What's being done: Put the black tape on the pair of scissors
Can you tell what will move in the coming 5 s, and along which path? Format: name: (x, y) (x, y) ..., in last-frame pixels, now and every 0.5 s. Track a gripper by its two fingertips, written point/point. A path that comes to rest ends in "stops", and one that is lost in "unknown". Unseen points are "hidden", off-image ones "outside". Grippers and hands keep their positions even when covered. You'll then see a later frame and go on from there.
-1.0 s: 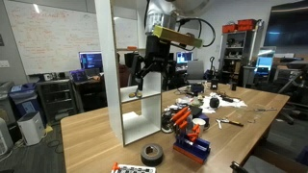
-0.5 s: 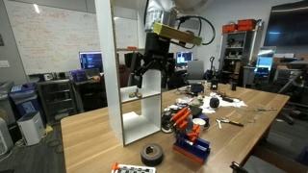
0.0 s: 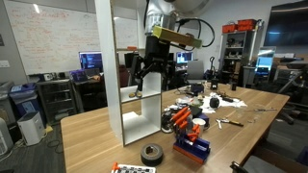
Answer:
gripper: (163, 90)/(141, 90) (163, 98)/(142, 99) (174, 120)/(154, 121) (181, 135)/(163, 135) (175, 138)/(159, 136) (170, 146)/(155, 143) (170, 154)/(155, 151) (170, 158)/(155, 154) (166, 158)/(156, 156) (163, 157)/(158, 156) (161, 156)/(156, 155)

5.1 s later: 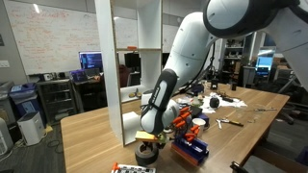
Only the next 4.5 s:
black tape roll: (147, 154) (136, 136) (132, 111) (131, 88) (136, 79) (139, 82) (141, 90) stops
gripper: (158, 153)/(153, 153) (149, 136)/(144, 136) (140, 101)/(135, 101) (143, 86)/(138, 87) (148, 71)/(144, 71) (149, 81)/(144, 82) (149, 79)/(138, 80) (151, 79)/(138, 80) (156, 77)/(142, 79) (158, 73)/(142, 76)

